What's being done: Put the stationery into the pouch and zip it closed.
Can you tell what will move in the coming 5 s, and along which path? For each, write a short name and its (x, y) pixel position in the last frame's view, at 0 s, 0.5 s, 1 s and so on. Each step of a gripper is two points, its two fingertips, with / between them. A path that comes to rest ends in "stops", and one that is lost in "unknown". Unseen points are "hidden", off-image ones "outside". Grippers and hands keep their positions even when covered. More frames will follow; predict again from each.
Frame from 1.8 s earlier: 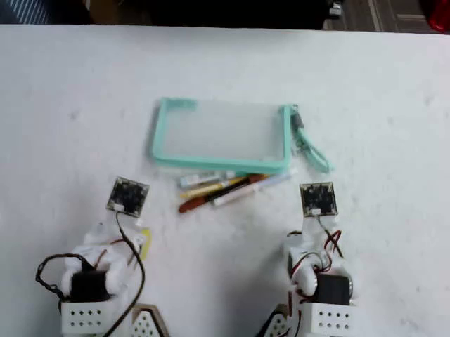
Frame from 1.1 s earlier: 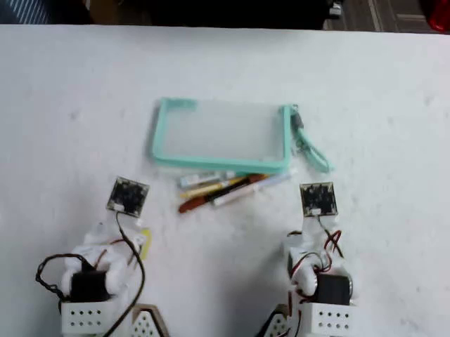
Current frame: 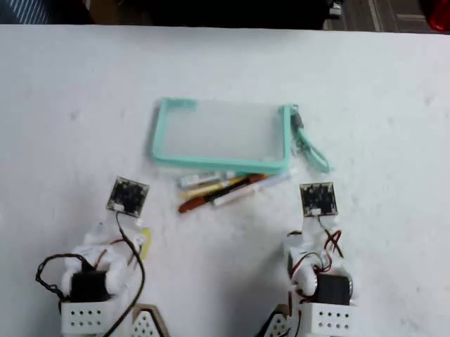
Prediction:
left gripper: (129, 226)/(144, 229) (129, 226)/(144, 229) (126, 210)/(143, 214) (115, 193)/(138, 197) (102, 181)/(131, 184) (98, 172)/(132, 173) (118, 168)/(150, 174) (153, 161)/(178, 175) (170, 146)/(196, 159) (181, 138)/(207, 152) (186, 150)/(214, 165)
right gripper: (296, 231)/(302, 231) (296, 231)/(302, 231) (297, 213)/(302, 213) (280, 194)/(285, 193) (259, 173)/(264, 172) (263, 158)/(267, 157) (284, 161)/(289, 161) (288, 166)/(293, 165) (287, 166)/(292, 166) (281, 169)/(286, 168) (286, 169)/(290, 168)

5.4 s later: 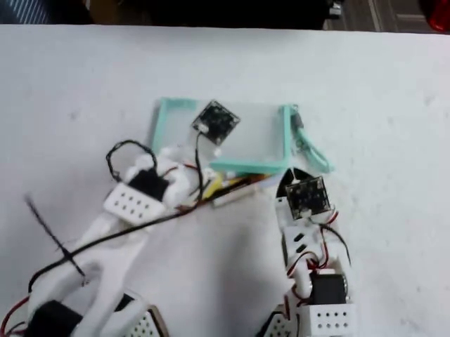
translucent teal zipper pouch: (222, 136) (222, 136) (222, 136) (222, 136) (222, 136) (222, 136) (221, 136) (219, 135) (216, 133) (216, 128) (221, 109)
left gripper: (191, 161)/(219, 176) (189, 158)/(218, 172) (187, 154)/(216, 168) (187, 154)/(216, 168) (187, 154)/(216, 168) (167, 143)/(198, 152) stops
right gripper: (289, 168)/(294, 168) (289, 168)/(294, 168) (289, 168)/(294, 168) (289, 167)/(294, 166) (288, 164)/(293, 164) (294, 125)/(304, 124) (294, 121)/(308, 120) (293, 120)/(306, 118) (292, 118)/(301, 117) (295, 103)/(302, 102) (294, 62)/(300, 61)

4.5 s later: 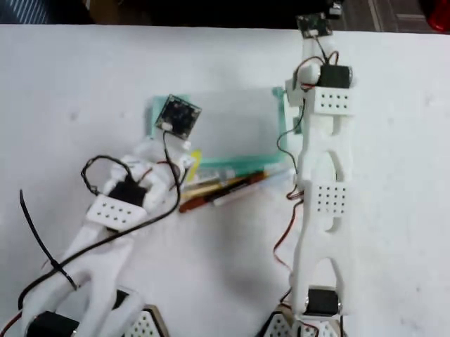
translucent teal zipper pouch: (216, 128) (221, 109) (251, 84) (255, 98) (252, 120) (253, 133) (239, 157) (219, 161) (209, 173) (208, 186) (214, 198)
left gripper: (168, 141)/(199, 151) (168, 141)/(199, 151) (168, 141)/(199, 151) (166, 138)/(197, 148) (169, 138)/(200, 153) (195, 153)/(226, 190) (221, 173)/(242, 219) (198, 168)/(228, 211) (175, 178)/(198, 207) (180, 179)/(202, 217) (195, 179)/(219, 231)
right gripper: (295, 103)/(302, 102) (294, 62)/(300, 61) (285, 25)/(292, 22) (271, 56)/(278, 52) (263, 101)/(270, 96) (280, 130)/(286, 124) (265, 141)/(269, 134) (262, 157)/(272, 146) (243, 181)/(253, 166) (240, 204)/(248, 188) (241, 222)/(248, 206)

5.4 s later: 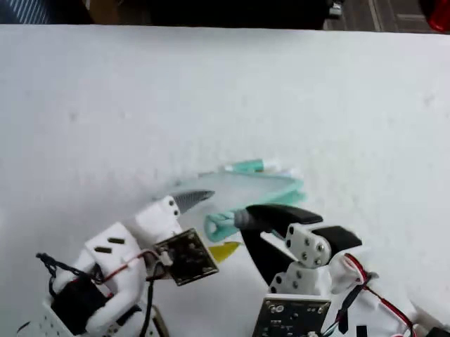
translucent teal zipper pouch: (232, 199) (231, 190) (174, 137) (152, 124) (156, 139) (155, 144) (155, 142) (155, 142) (155, 140) stops
left gripper: (214, 192)/(241, 243) (214, 191)/(222, 216) (152, 151)/(173, 156) (132, 137)/(152, 134) (140, 141)/(155, 141) (141, 141)/(154, 143) (139, 139)/(174, 150) (143, 143)/(157, 146) stops
right gripper: (240, 224)/(247, 208) (243, 211)/(251, 194) (210, 157)/(218, 145) (175, 117)/(182, 109) (159, 104)/(166, 97) (168, 98)/(174, 92) (167, 88)/(173, 81) (165, 86)/(171, 79) (166, 73)/(173, 67) (181, 55)/(187, 49) (192, 51)/(200, 44)

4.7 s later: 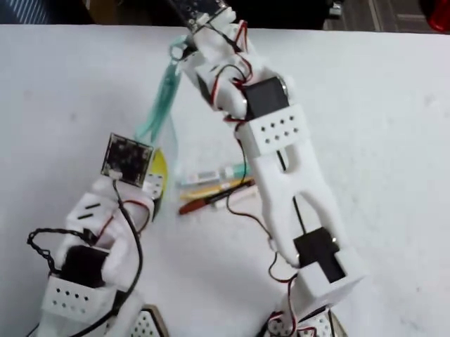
translucent teal zipper pouch: (156, 137) (156, 138) (156, 139) (154, 140) (152, 140) (147, 139) (143, 138) stops
red and black marker: (223, 192) (223, 192) (223, 192) (223, 192) (223, 192) (223, 192) (223, 192) (223, 192) (226, 202) (229, 202) (232, 199)
pale pink and lavender pen: (255, 187) (255, 187) (255, 187) (255, 187) (255, 187) (255, 187) (255, 187) (255, 187) (267, 199) (272, 202) (276, 205)
right gripper: (184, 50)/(190, 44) (198, 51)/(207, 44) (243, 69)/(264, 60) (247, 128)/(264, 116) (252, 187)/(265, 172) (238, 200)/(245, 181) (226, 209)/(228, 187) (219, 208)/(219, 190) (224, 209)/(224, 193) (226, 207)/(227, 195) (229, 202)/(231, 193)

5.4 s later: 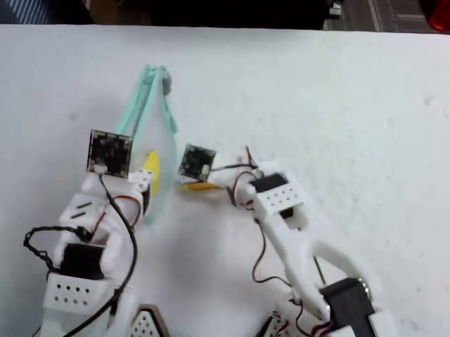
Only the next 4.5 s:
translucent teal zipper pouch: (143, 138) (147, 139) (150, 140) (154, 141) (157, 143) (165, 145) stops
red and black marker: (236, 185) (247, 173) (254, 164) (261, 154) (269, 145) (254, 131) (195, 86) (176, 90) (169, 107) (162, 124)
left gripper: (139, 146)/(153, 150) (142, 147)/(157, 151) (146, 148)/(162, 153) (151, 150)/(167, 155) (155, 151)/(172, 157) (163, 153)/(180, 160) stops
right gripper: (236, 189)/(239, 181) (245, 176)/(250, 169) (251, 166)/(257, 160) (257, 155)/(264, 150) (263, 145)/(271, 140) (247, 127)/(254, 122) (183, 81)/(193, 73) (163, 81)/(174, 75) (158, 95)/(168, 90) (153, 108)/(163, 106)

